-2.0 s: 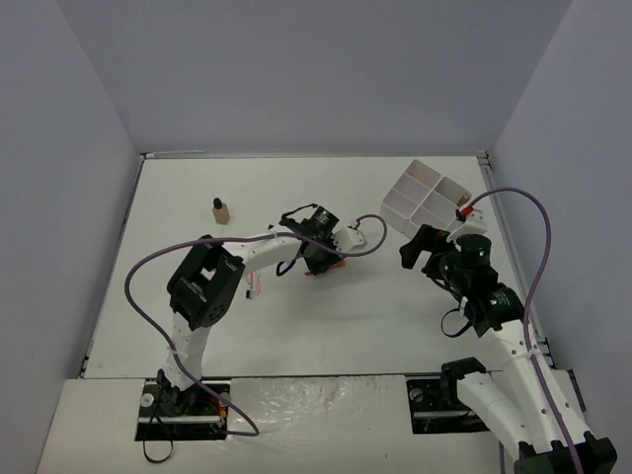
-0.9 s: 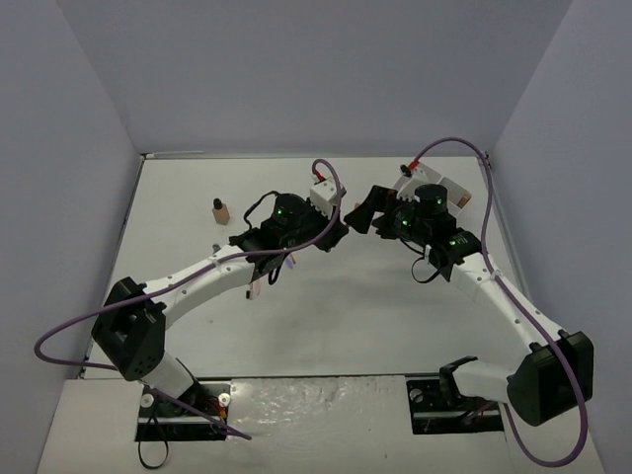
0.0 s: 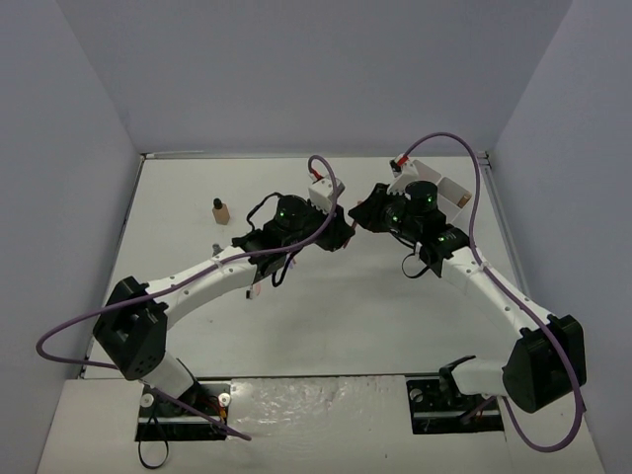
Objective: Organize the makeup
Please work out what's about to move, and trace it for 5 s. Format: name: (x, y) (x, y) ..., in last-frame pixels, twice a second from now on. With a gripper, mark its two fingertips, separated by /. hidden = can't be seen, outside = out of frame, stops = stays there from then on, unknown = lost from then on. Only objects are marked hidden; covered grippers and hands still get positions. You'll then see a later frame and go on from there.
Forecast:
pink powder brush: (353, 224) (386, 204) hidden hidden hidden (418, 200) hidden hidden hidden (418, 200) hidden
slim pink eyeshadow brush: hidden hidden (261, 251) (261, 251) (261, 251) hidden (261, 251) (262, 251) (266, 251) (280, 254) (280, 246)
robot's left gripper: (349, 228)/(355, 232) (276, 228)/(310, 234) (232, 268)/(268, 270) (231, 276)/(267, 275) (232, 282)/(267, 281) (250, 267)/(277, 267) (251, 231)/(270, 240) (256, 245)/(268, 253) (269, 250)/(271, 252) (284, 253)/(286, 254) (283, 244)/(284, 245)
robot's right gripper: (351, 211)/(354, 211) (397, 183)/(400, 183) (412, 161)/(416, 161) (409, 168)/(413, 167) (403, 162)/(431, 160) (401, 159)/(436, 162) (386, 213)/(419, 213) (386, 222)/(418, 221) (386, 223)/(418, 222) (385, 225)/(417, 224) (368, 225)/(399, 221)

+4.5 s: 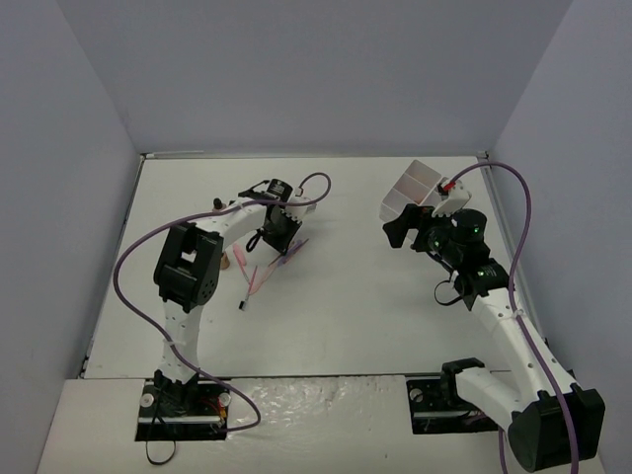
slim pink eyeshadow brush: (280, 254) (280, 246) (297, 230) (314, 230) (315, 229) (331, 220) (352, 208) hidden hidden hidden hidden
robot's left gripper: (284, 253)/(286, 254) (283, 244)/(284, 245) (300, 231)/(301, 231) (318, 223)/(319, 224) (319, 223)/(320, 224) (319, 223)/(320, 223) (277, 240)/(305, 248) (238, 263)/(273, 267) (230, 268)/(266, 271) (223, 267)/(261, 269) (188, 242)/(229, 239)
robot's right gripper: (385, 225)/(417, 224) (368, 225)/(398, 221) (340, 211)/(365, 211) (314, 210)/(336, 208) (314, 211)/(325, 209) (316, 211)/(318, 211) (363, 188)/(366, 188) (411, 168)/(413, 168) (409, 166)/(414, 165) (387, 174)/(409, 167) (314, 240)/(324, 217)

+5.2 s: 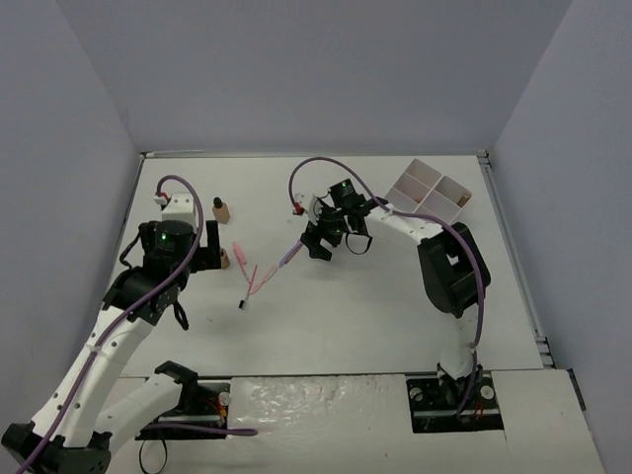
slim pink eyeshadow brush: (296, 252) (297, 254) (297, 259) (298, 267) (299, 269) (300, 269) (303, 270) (309, 273) (362, 197) (406, 174) (405, 179)
robot's left gripper: (168, 250)/(211, 248) (150, 266)/(194, 264) (151, 264)/(194, 262) (151, 264)/(195, 262) (147, 264)/(191, 262) stops
robot's right gripper: (311, 256)/(319, 232) (304, 259)/(308, 232) (306, 273)/(309, 246) (311, 295)/(319, 268) (296, 277)/(304, 249) (291, 286)/(294, 261) (292, 276)/(293, 273) (306, 272)/(306, 270) (360, 188)/(361, 186) (404, 170)/(406, 169) (401, 182)/(403, 181)

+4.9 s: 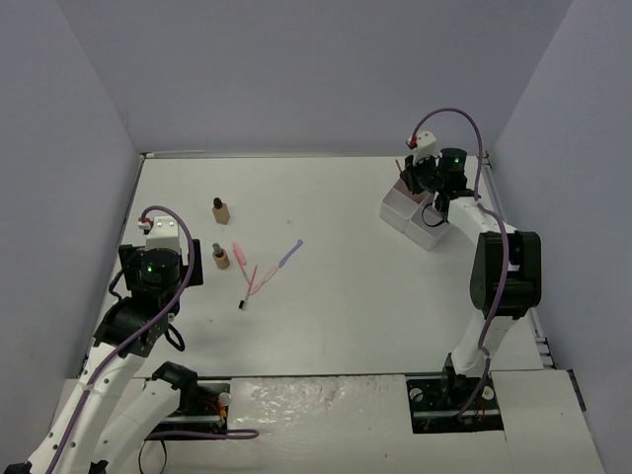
fine-tipped pink liner brush: (244, 270) (244, 270) (244, 270) (244, 270) (244, 270) (244, 270) (244, 270) hidden hidden (248, 257) (249, 256)
robot's left gripper: (143, 265)/(187, 261) (144, 266)/(188, 262) (145, 266)/(189, 263) (145, 266)/(189, 263) (162, 268)/(203, 264) (212, 276)/(240, 270) (238, 267)/(248, 266) (242, 266)/(249, 267) (239, 283)/(243, 284) (252, 265)/(255, 266) (263, 253)/(266, 253)
robot's right gripper: (402, 175)/(404, 174) (407, 184)/(409, 183) (408, 178)/(410, 176) (407, 181)/(412, 178) (400, 168)/(429, 156) (397, 178)/(431, 178) (385, 198)/(419, 195) (388, 204)/(423, 200) (386, 206)/(422, 200) stops

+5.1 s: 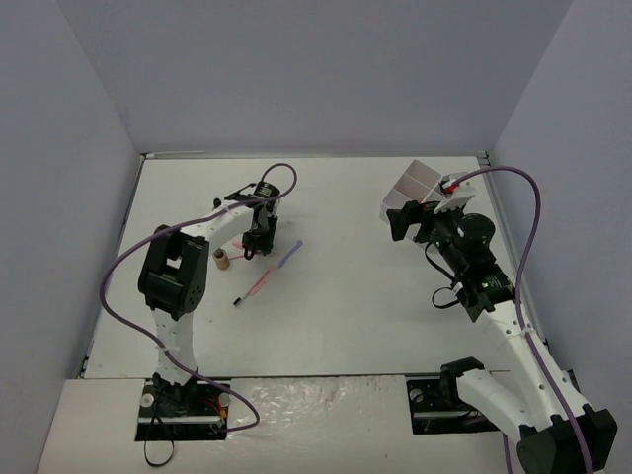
fine-tipped pink liner brush: (249, 256) (249, 255) (250, 257) (262, 260) (287, 245) (314, 225) (325, 223) (329, 224) hidden hidden hidden
robot's left gripper: (257, 252)/(264, 253) (238, 251)/(252, 255) (246, 257)/(254, 259) (260, 260)/(261, 261) (289, 242)/(290, 243) (317, 231)/(318, 232) (328, 228)/(329, 228) (329, 228)/(330, 229) (274, 234)/(304, 237) (188, 260)/(226, 249) (189, 281)/(226, 269)
robot's right gripper: (388, 210)/(425, 202) (388, 211)/(425, 203) (387, 212)/(424, 204) (386, 215)/(422, 206) (357, 214)/(386, 203) (332, 210)/(354, 202) (322, 212)/(336, 208) (328, 210)/(330, 209) (363, 190)/(365, 189) (414, 168)/(416, 168) (411, 165)/(423, 163)

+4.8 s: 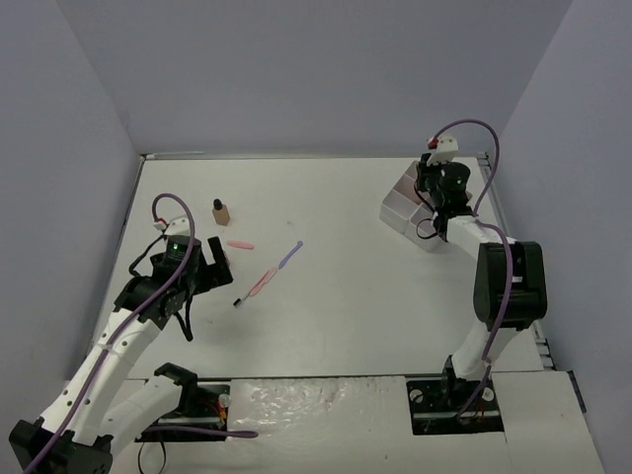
pink eyebrow comb with black bristles: (251, 289) (251, 289) (251, 289) (251, 290) (255, 293) (265, 300) (276, 284) (309, 217) (390, 178) (411, 171) (410, 176)
pale pink makeup spatula: (264, 280) (264, 280) (264, 280) hidden hidden (300, 308) (306, 314) stops
robot's left gripper: (189, 280)/(226, 269) (189, 282)/(226, 270) (162, 271)/(203, 260) (123, 279)/(169, 267) (123, 279)/(168, 268) (123, 280)/(168, 268) (123, 280)/(168, 268) (134, 276)/(178, 268) (136, 272)/(181, 263) stops
robot's right gripper: (418, 164)/(420, 164) (395, 174)/(414, 167) (277, 247)/(283, 222) (244, 308)/(242, 284) (243, 310)/(241, 290) (254, 305)/(253, 302) (262, 305)/(262, 303) (299, 194)/(300, 192) (394, 154)/(395, 153) (403, 163)/(405, 161) (400, 169)/(401, 167)

